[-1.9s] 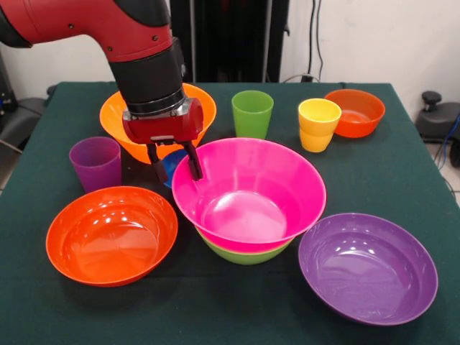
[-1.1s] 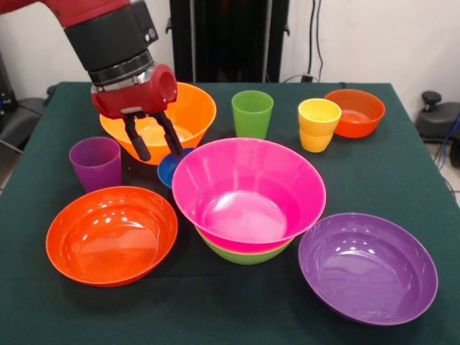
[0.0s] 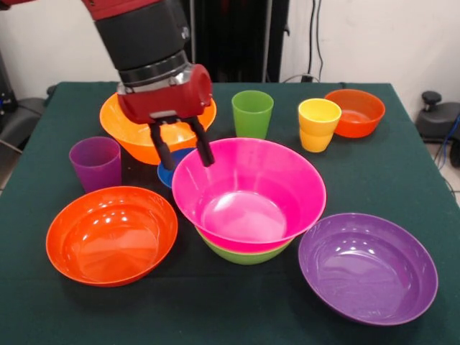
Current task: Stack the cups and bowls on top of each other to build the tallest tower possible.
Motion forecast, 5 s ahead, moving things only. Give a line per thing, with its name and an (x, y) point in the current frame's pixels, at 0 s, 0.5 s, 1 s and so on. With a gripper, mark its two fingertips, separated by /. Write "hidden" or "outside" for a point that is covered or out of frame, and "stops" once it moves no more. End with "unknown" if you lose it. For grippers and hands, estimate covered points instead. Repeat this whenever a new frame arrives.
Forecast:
gripper: (202, 164)/(174, 167) (236, 168)/(207, 172) (223, 175)/(195, 177) (219, 189)/(192, 191) (219, 191)/(192, 192) (210, 173)/(182, 174) (190, 123)/(161, 124) (191, 83)/(162, 83) (233, 62)/(206, 63) (265, 82)/(239, 83) (290, 106)/(265, 106)

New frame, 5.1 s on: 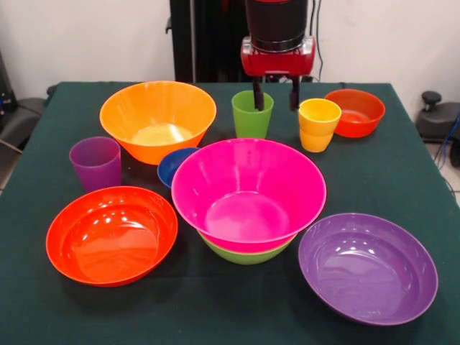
gripper: (292, 109)/(266, 109) (271, 110)/(247, 108) (257, 108)/(233, 105) (265, 99)/(242, 96) (259, 92)/(236, 89) (248, 98)/(226, 93) (248, 99)/(228, 94) (255, 102)/(235, 98) (251, 113)/(231, 109) (242, 113)/(222, 108) (237, 112)/(219, 107)

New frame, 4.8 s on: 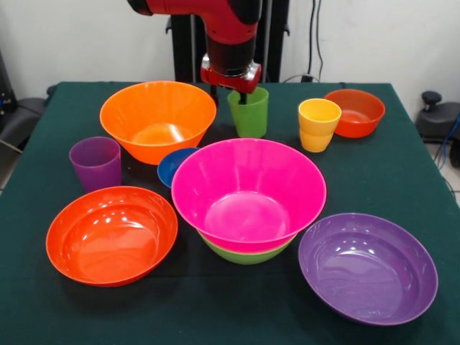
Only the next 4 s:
green cup: (249, 112) (245, 112) (240, 111) (226, 110) (215, 106) (224, 97) (255, 74) (281, 46) (258, 41)
large orange bowl: (158, 121) (158, 121) (157, 122) (146, 124) (134, 126) stops
purple cup: (97, 165) (97, 165) (97, 165) (93, 165) (84, 166) stops
gripper: (240, 112)/(220, 107) (229, 109)/(225, 108) (226, 108)/(224, 108) (212, 105)/(212, 105) (198, 99)/(198, 99) (203, 93)/(203, 93) (239, 70)/(239, 70) (264, 40)/(264, 40) (243, 34)/(243, 34)

